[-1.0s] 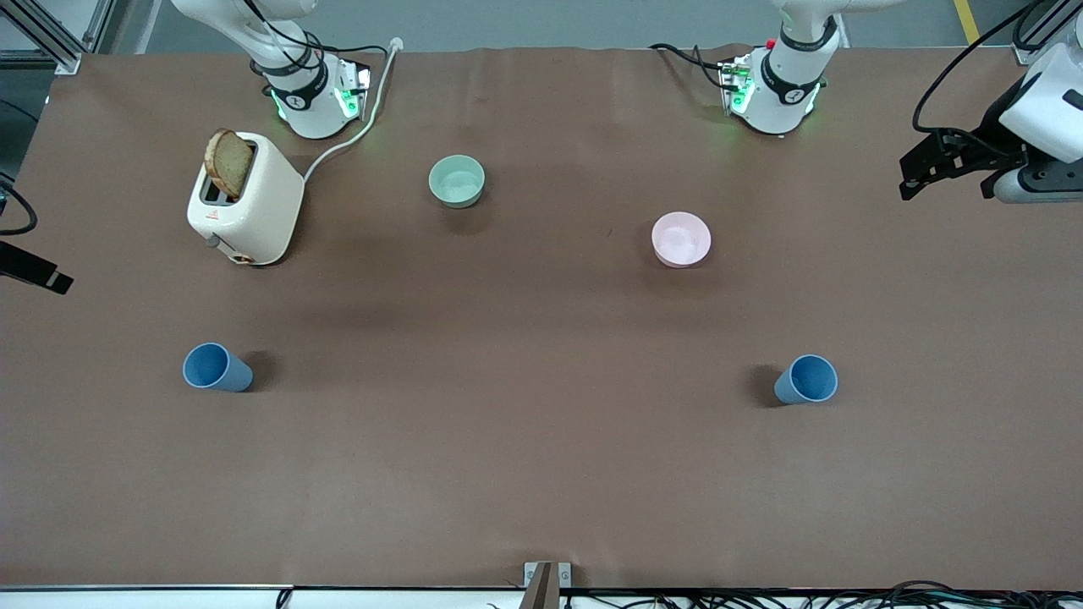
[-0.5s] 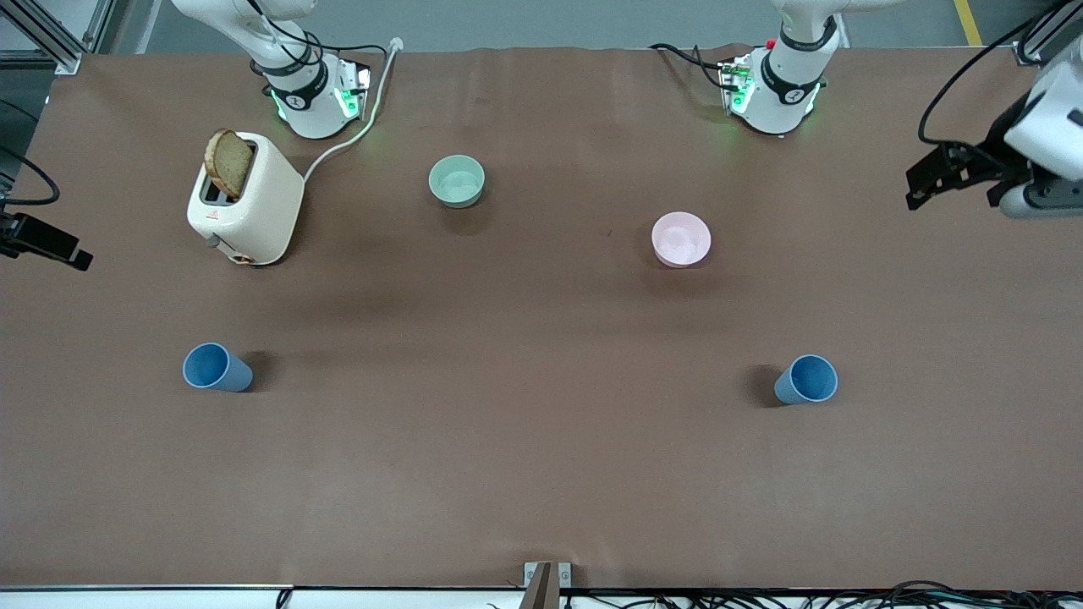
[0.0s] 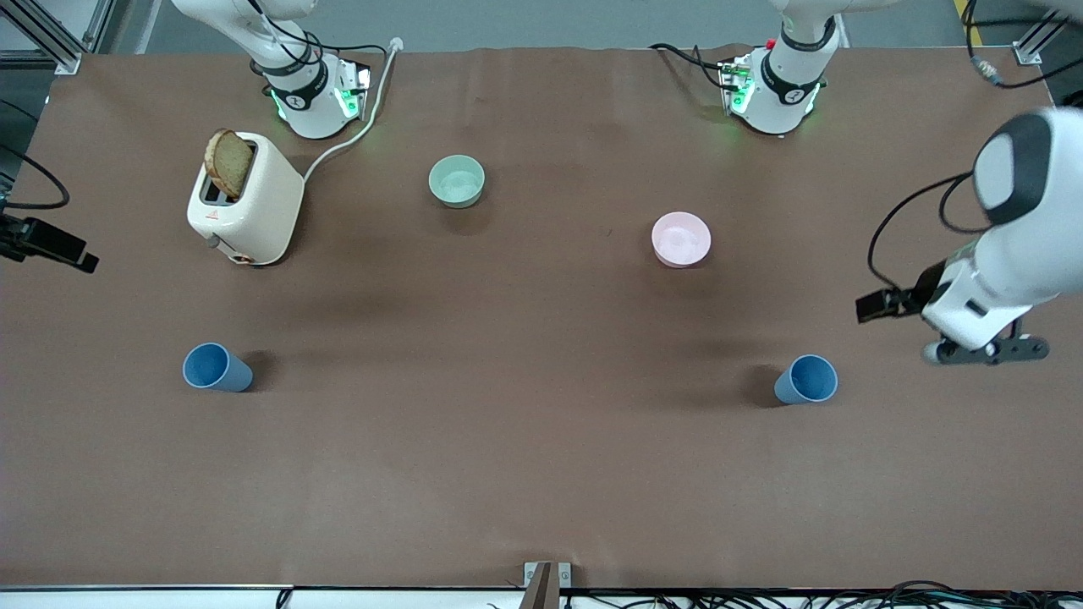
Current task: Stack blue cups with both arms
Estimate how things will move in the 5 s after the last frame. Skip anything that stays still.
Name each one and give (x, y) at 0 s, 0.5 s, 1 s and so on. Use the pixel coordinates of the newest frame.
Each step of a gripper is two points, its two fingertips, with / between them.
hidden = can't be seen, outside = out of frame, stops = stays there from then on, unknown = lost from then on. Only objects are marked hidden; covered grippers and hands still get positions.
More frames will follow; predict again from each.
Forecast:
blue cup: (217, 367) (217, 367) (217, 367) (217, 367) (229, 373) (247, 382) (270, 388) (364, 350) (458, 311) (548, 274) (554, 273)
blue cup: (807, 381) (807, 381) (807, 381) (800, 378) (733, 356) (639, 326) (552, 298) stops
robot's left gripper: (862, 317)/(920, 314) (822, 367)/(869, 363) (814, 377)/(839, 375) (824, 380)/(826, 380) (734, 346)/(737, 346) (598, 298)/(601, 298) (566, 295)/(571, 294) (567, 313)/(608, 306) (763, 299)/(826, 283) (894, 264)/(968, 255) (916, 218)/(993, 216)
robot's right gripper: (28, 256)/(93, 267) (83, 328)/(140, 331) (147, 366)/(196, 368) (172, 372)/(199, 373) (188, 373)/(191, 373) (173, 381)/(177, 382) (249, 384)/(252, 385) (382, 317)/(385, 318) (507, 243)/(510, 244) (523, 268)/(526, 269) (531, 267)/(534, 268)

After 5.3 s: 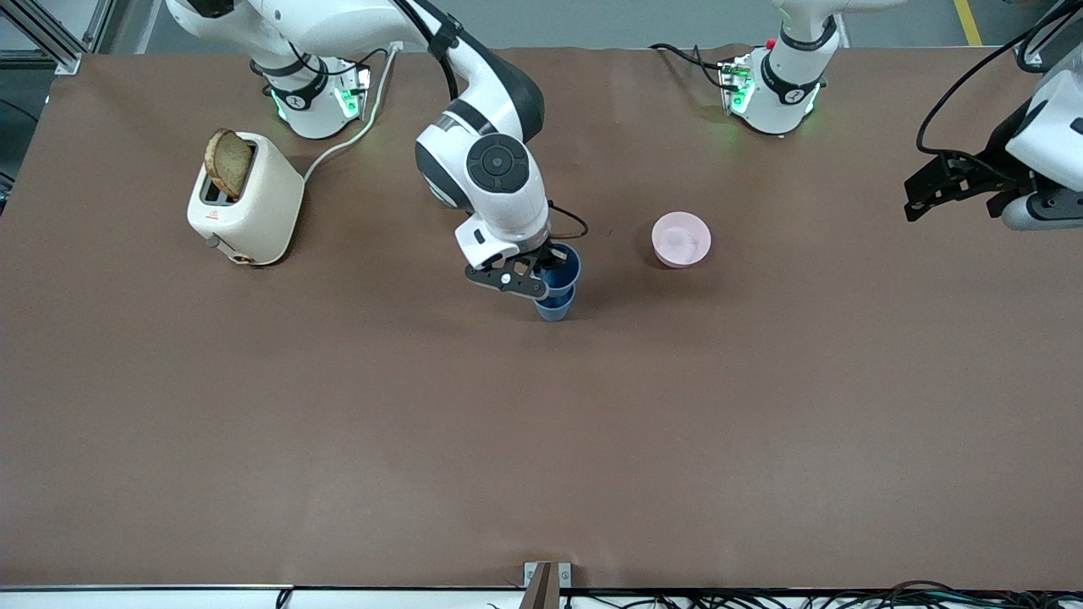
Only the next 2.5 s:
robot's right gripper: (534, 266)/(537, 266) (532, 266)/(539, 267) (515, 263)/(546, 271) (284, 246)/(342, 270) (39, 245)/(111, 258) (45, 244)/(115, 253)

